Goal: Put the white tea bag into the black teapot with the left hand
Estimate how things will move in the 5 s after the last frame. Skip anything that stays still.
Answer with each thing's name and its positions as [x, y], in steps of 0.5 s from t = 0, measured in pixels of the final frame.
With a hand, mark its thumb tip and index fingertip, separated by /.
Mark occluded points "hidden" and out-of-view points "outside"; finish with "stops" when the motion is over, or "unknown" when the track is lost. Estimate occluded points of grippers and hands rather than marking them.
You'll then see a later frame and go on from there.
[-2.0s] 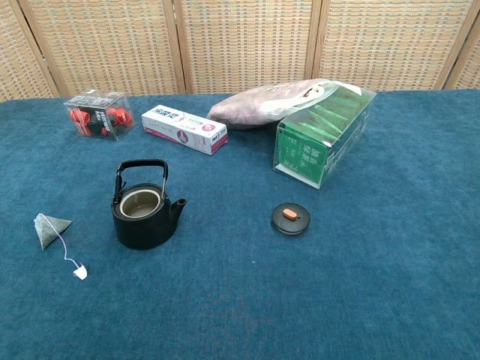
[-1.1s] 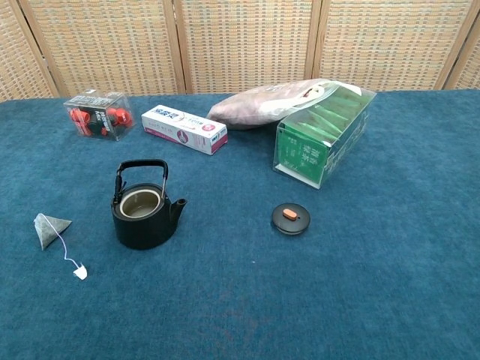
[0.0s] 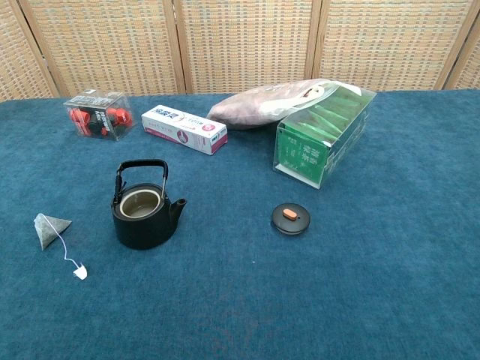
white tea bag: [51, 229] [51, 229] [51, 229] [51, 229] [51, 229] [51, 229] [51, 229] [51, 229] [51, 229] [51, 229] [89, 240]
left robot hand: outside [0, 229]/[16, 207] [26, 255]/[45, 239] [51, 267]/[69, 253] [71, 271]/[87, 258] [79, 273]/[90, 265] [78, 277]/[84, 271] [77, 281]/[78, 276] [76, 279]/[77, 274] [76, 247]/[76, 243] [73, 167]/[73, 166]

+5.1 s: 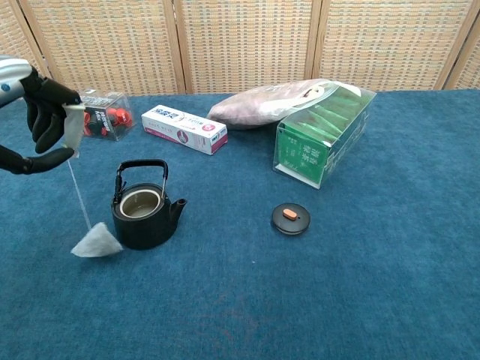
white tea bag: [97, 242] [145, 211] [128, 199] [141, 197] [137, 200] stops
left robot hand: [72, 151]/[73, 150] [95, 110]/[94, 105] [112, 92]/[111, 85] [105, 111]/[105, 106] [78, 155]/[77, 153] [44, 201]/[43, 200] [25, 223]/[30, 220] [15, 218]/[53, 209] [19, 189]/[92, 163] [43, 202]/[112, 184] [71, 210]/[133, 199]

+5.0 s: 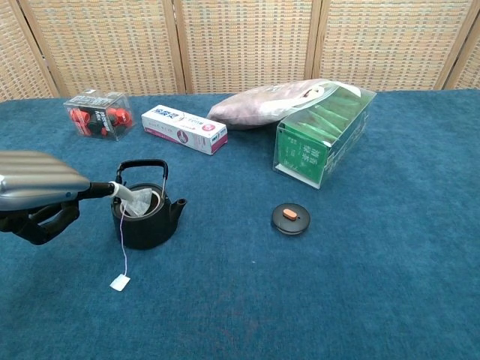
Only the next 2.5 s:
left robot hand: [71, 210]/[133, 199] [81, 219]/[138, 209] [90, 205]/[149, 195] [43, 168]/[112, 144] outside outside

